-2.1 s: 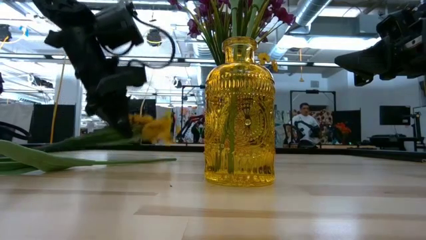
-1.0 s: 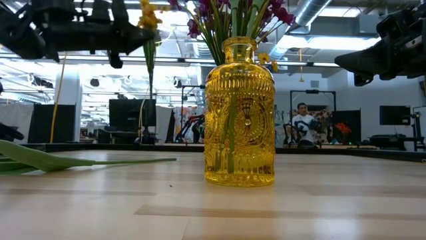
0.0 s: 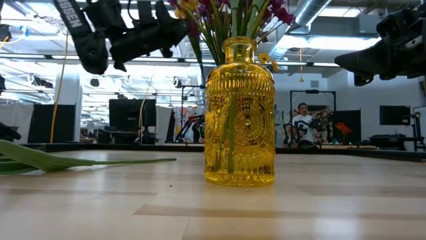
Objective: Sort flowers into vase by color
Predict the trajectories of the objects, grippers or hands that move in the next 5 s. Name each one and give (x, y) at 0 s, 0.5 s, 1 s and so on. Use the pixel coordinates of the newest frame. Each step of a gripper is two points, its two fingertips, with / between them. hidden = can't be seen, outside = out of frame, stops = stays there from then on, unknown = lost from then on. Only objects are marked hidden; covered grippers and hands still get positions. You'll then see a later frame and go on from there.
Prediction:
yellow flower sprig: (194, 35) (202, 33) (203, 32) (211, 29) (217, 26) (220, 26) (222, 26) (225, 31) (230, 39) (233, 44) (233, 45)
robot's left gripper: (196, 22)/(196, 22) (203, 17)/(203, 17) (204, 15)/(204, 15) (211, 19)/(211, 19) (218, 28)/(218, 28) (220, 33)/(220, 32) (219, 30)/(219, 30) (231, 33)/(231, 33) (235, 47)/(236, 47) (236, 59)/(237, 58) (235, 62)/(237, 60)

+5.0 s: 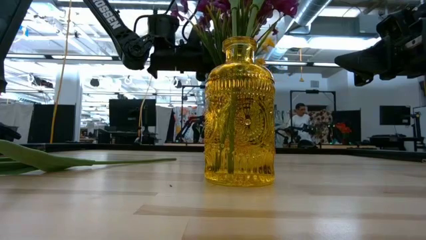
robot's left gripper: (235, 62)/(237, 60) (231, 59)/(234, 54) (222, 52)/(226, 45) (210, 35)/(213, 27) (188, 10)/(190, 1) (157, 9)/outside (103, 54)/(103, 34) (84, 95)/(79, 80) (68, 139)/(59, 130) (35, 139)/(45, 124) (58, 131)/(88, 114)

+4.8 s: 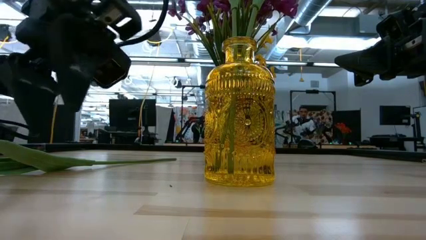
red-yellow tulip with long green stem: (44, 161) (44, 161) (44, 160) (45, 159) (44, 156) (37, 144) (42, 99) (58, 78) (53, 75) (61, 72) (55, 127)
robot's left gripper: (42, 129)/(72, 111) (67, 141)/(92, 127) (69, 154)/(87, 149) (63, 170)/(77, 169) (62, 170)/(63, 170) (54, 151)/(54, 151) (74, 103)/(74, 103) (78, 77)/(78, 77) (60, 76)/(60, 76) (62, 74)/(62, 74) (53, 130)/(53, 130)

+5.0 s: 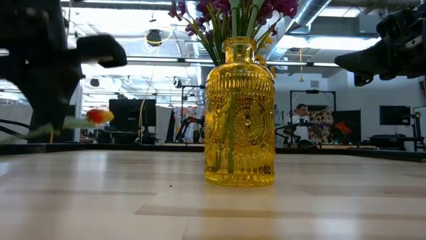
red-yellow tulip with long green stem: (55, 127) (66, 143) (71, 162) (73, 165) (73, 165) (73, 165) (73, 165) (73, 165) (73, 165) (73, 165) (77, 163)
robot's left gripper: (53, 130)/(53, 130) (67, 147)/(67, 147) (90, 142)/(78, 145) (110, 133)/(96, 139) (101, 108)/(94, 108) (65, 111)/(73, 107) (63, 128)/(83, 126) (76, 129)/(95, 126) (66, 153)/(86, 152) (71, 163)/(91, 163) (78, 166)/(86, 166)

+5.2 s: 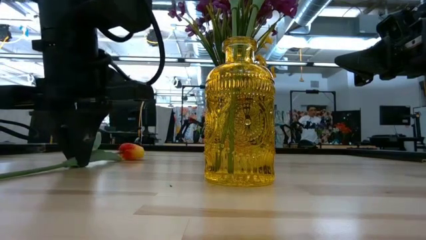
red-yellow tulip with long green stem: (81, 161) (89, 126) (109, 78) (132, 35) (143, 12) (156, 11) (187, 8) (225, 6) (237, 5) (236, 9) (237, 11)
robot's left gripper: (86, 165)/(87, 165) (105, 128)/(105, 128) (130, 66)/(130, 66) (154, 11)/(154, 11) outside outside outside outside outside outside outside

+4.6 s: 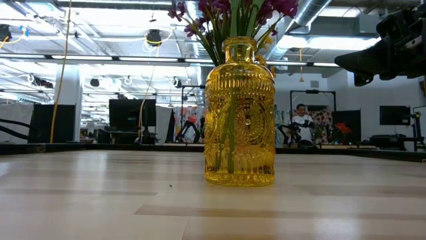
red-yellow tulip with long green stem: (236, 9) (238, 12) (240, 15) (240, 27) (241, 36) stops
robot's left gripper: outside outside outside outside outside outside outside (110, 16)/(110, 16) (107, 34)/(107, 34) (106, 39)/(106, 39) (109, 44)/(109, 44)

